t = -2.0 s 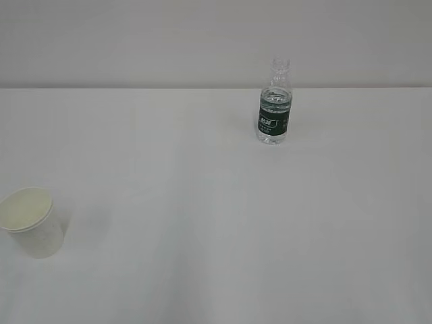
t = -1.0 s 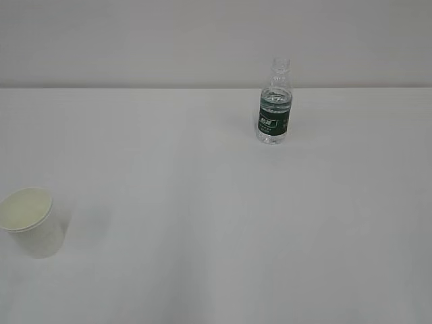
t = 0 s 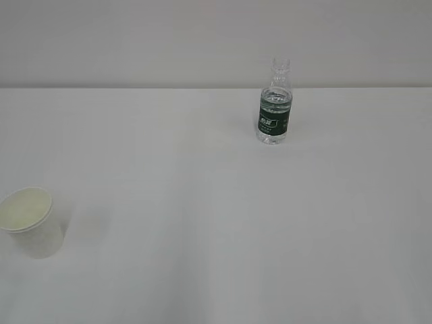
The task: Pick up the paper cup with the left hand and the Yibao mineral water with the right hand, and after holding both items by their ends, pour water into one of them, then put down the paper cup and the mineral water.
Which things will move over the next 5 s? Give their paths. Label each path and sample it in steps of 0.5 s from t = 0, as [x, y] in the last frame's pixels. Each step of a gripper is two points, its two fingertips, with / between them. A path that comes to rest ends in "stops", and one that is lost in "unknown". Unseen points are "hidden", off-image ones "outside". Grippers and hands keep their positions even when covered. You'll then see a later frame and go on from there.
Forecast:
robot's left gripper: outside outside outside outside outside outside outside outside outside outside outside/[7, 258]

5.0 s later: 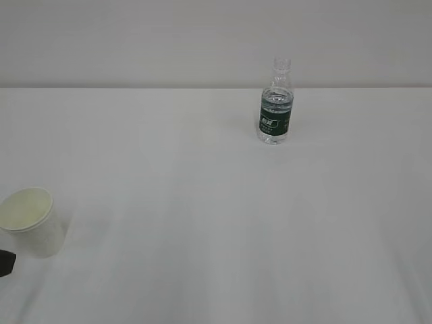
robot's left gripper: outside/[7, 260] outside/[5, 256] outside/[28, 281] outside/[28, 264] outside/[15, 263] outside/[28, 262] [8, 252]/[39, 255] [7, 260]/[50, 265] outside/[43, 273] [6, 254]/[49, 254] [7, 243]/[48, 242]

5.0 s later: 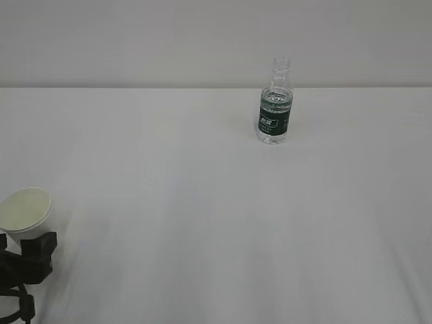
white paper cup: [32, 223] [32, 221] [30, 217] [29, 216] [22, 214] [17, 213] [34, 211] [43, 212] [50, 212] [50, 201] [46, 185]
robot's left gripper: [8, 242]/[49, 240] [5, 245]/[46, 242] [8, 241]/[49, 238] [11, 231]/[52, 228] [3, 226]/[45, 222] [4, 226]/[38, 222] [22, 224]/[51, 223] [40, 233]/[67, 237] [42, 223]/[69, 228] [44, 208]/[70, 213] [43, 196]/[68, 200]

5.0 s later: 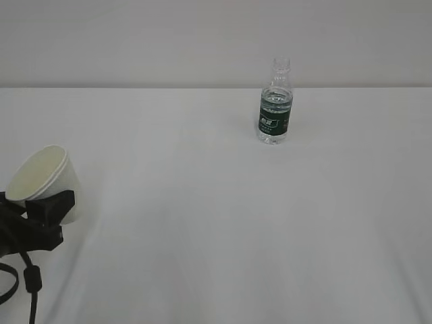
white paper cup: [46, 184] [61, 174] [63, 174] [60, 175] [59, 176] [59, 174] [59, 173] [59, 170] stops
robot's left gripper: [44, 193]/[69, 198] [62, 180]/[86, 186] [60, 181]/[84, 189] [56, 182]/[80, 190] [56, 182]/[80, 190] [56, 181]/[80, 189] [57, 177]/[81, 185] stops
robot's right gripper: outside outside outside outside outside outside outside [420, 127]/outside [383, 128]/[431, 109] [359, 137]/[402, 122] [346, 141]/[387, 127]

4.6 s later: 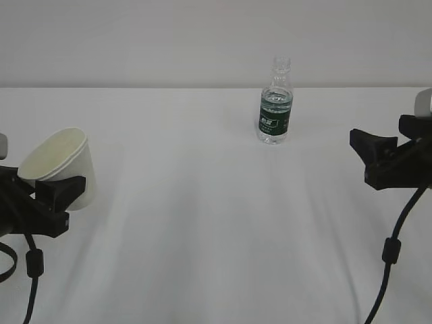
robot's right gripper: [354, 139]/[397, 125] [341, 142]/[381, 129] [328, 148]/[366, 135] [316, 152]/[352, 139] [309, 150]/[344, 137] [302, 141]/[337, 129] [302, 141]/[336, 129] [299, 148]/[332, 135] [294, 144]/[327, 131] [290, 138]/[322, 125] [285, 150]/[316, 138]

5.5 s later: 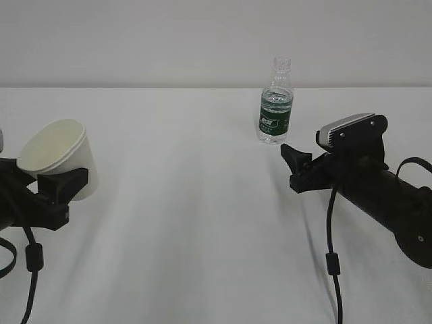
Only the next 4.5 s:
white paper cup: [59, 160] [58, 151] [59, 163] [60, 167] [60, 169] [60, 168] [61, 165] [62, 165] stops
robot's left gripper: [55, 165]/[83, 175] [54, 154]/[83, 164] [55, 168]/[83, 178] [53, 172]/[84, 183] [52, 173]/[86, 184] [52, 171]/[86, 182] [56, 168]/[86, 179] [56, 168]/[86, 179] [57, 168]/[87, 179] [58, 165]/[88, 176]
robot's right gripper: [283, 150]/[314, 139] [283, 150]/[314, 139] [283, 150]/[314, 139] [283, 151]/[314, 139] [282, 157]/[312, 145] [281, 152]/[310, 140] [281, 152]/[310, 140] [276, 146]/[306, 134] [272, 147]/[301, 136] [274, 156]/[302, 146]

